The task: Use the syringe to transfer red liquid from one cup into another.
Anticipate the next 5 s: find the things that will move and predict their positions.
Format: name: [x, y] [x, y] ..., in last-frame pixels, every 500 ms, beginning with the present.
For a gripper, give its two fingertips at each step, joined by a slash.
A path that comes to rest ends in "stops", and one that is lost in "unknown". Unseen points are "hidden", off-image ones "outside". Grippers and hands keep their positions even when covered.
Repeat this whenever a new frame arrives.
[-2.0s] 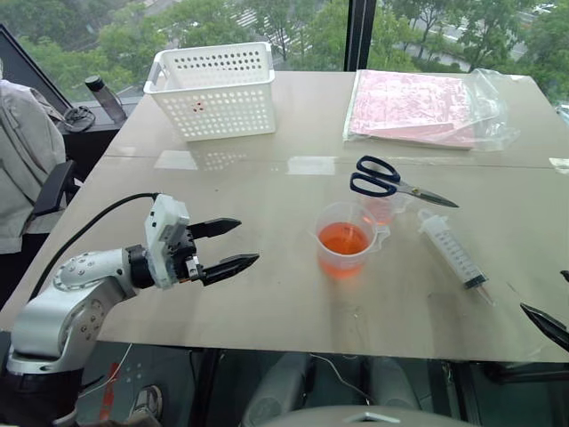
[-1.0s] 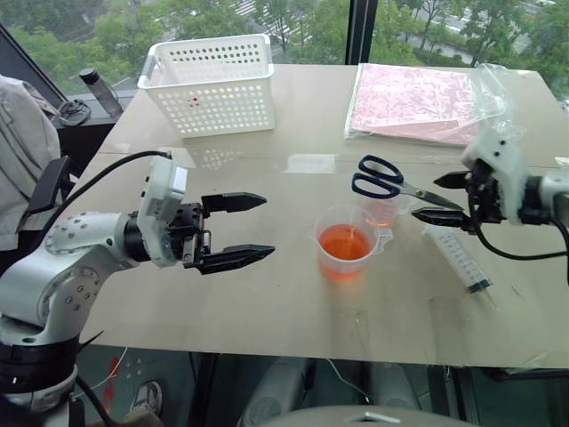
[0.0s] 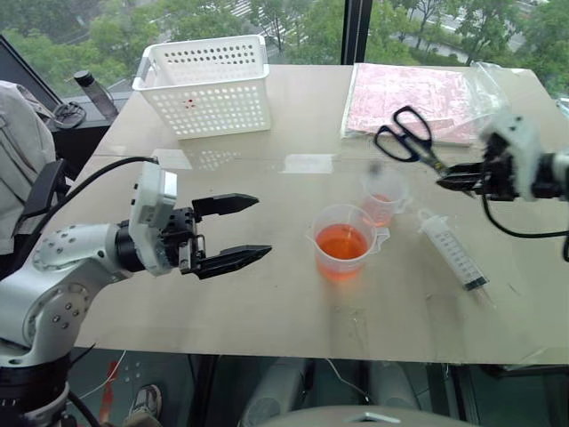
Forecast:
blue-handled scissors: [420, 149] [501, 207] [485, 226] [485, 226] [481, 226] [479, 225] [472, 222] stops
large clear plastic syringe: [453, 252] [453, 252] [453, 252] [453, 252] [452, 247] [438, 175] [347, 186] [331, 210] [326, 217] [326, 215] [329, 213]
left gripper: [260, 200]/[273, 247] [274, 198]/[284, 246] [282, 198]/[290, 249] [287, 207]/[292, 259] [285, 213]/[293, 265] [273, 199]/[286, 247] [268, 196]/[279, 242] [261, 186]/[271, 231] [270, 149]/[283, 190] [303, 154]/[310, 183] [320, 166]/[318, 178]
right gripper: [436, 182]/[441, 174] [509, 238]/[515, 233] [493, 249]/[528, 230] [432, 234]/[462, 216] [427, 236]/[447, 223] [412, 163]/[443, 146] [325, 179]/[354, 160] [311, 206]/[336, 187] [308, 217]/[331, 196] [308, 215]/[331, 193] [310, 213]/[333, 191]

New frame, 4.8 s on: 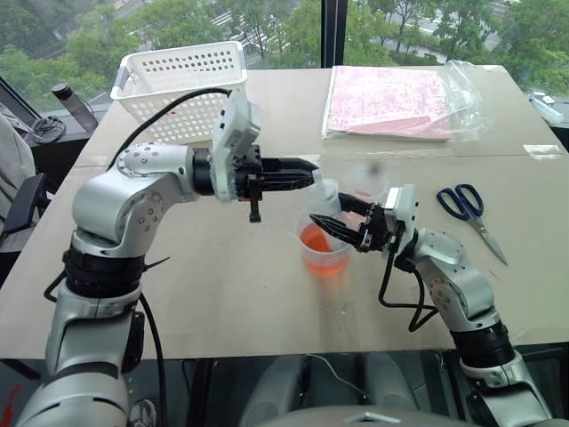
large clear plastic syringe: [328, 214] [331, 212] [331, 208] [325, 208] [327, 188] [358, 115] [375, 125] [369, 146] [362, 157] [359, 158] [356, 158]
left gripper: [319, 167]/[317, 180] [321, 165]/[319, 176] [323, 157]/[321, 168] [311, 147]/[313, 164] [262, 198]/[272, 231] [251, 197]/[266, 235] [254, 181]/[271, 217] [304, 112]/[327, 144] [343, 82]/[364, 110] [359, 97]/[367, 111] [357, 106]/[361, 115]
right gripper: [309, 214]/[332, 192] [311, 212]/[334, 189] [312, 212]/[336, 191] [308, 216]/[331, 195] [308, 197]/[333, 176] [333, 118]/[366, 104] [354, 123]/[382, 113] [351, 145]/[375, 133] [346, 158]/[369, 144] [342, 160]/[365, 144] [338, 156]/[362, 140]

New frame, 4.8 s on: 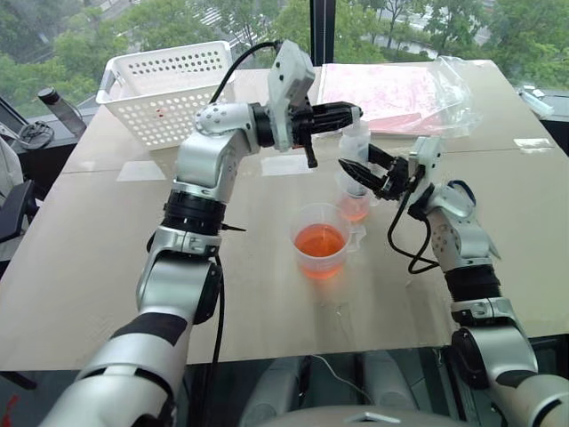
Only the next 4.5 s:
blue-handled scissors: [465, 217] hidden hidden hidden [465, 217] [467, 218] [469, 220] [477, 224] stops
large clear plastic syringe: [356, 160] [357, 155] [359, 147] [360, 123] [350, 88] [305, 109] [259, 129] [247, 190] [251, 199] [250, 199]
left gripper: [359, 108]/[362, 114] [355, 105]/[360, 117] [344, 109]/[352, 126] [318, 132]/[330, 152] [345, 119]/[362, 141] [312, 137]/[321, 149] [278, 155]/[281, 157] [259, 204]/[262, 207] [257, 204]/[260, 208] [238, 165]/[264, 184]
right gripper: [338, 159]/[361, 143] [339, 152]/[362, 135] [340, 142]/[365, 125] [341, 118]/[369, 101] [325, 88]/[363, 68] [361, 146]/[391, 106] [396, 205]/[420, 143] [414, 253]/[434, 189] [419, 255]/[439, 189] [441, 252]/[465, 201]

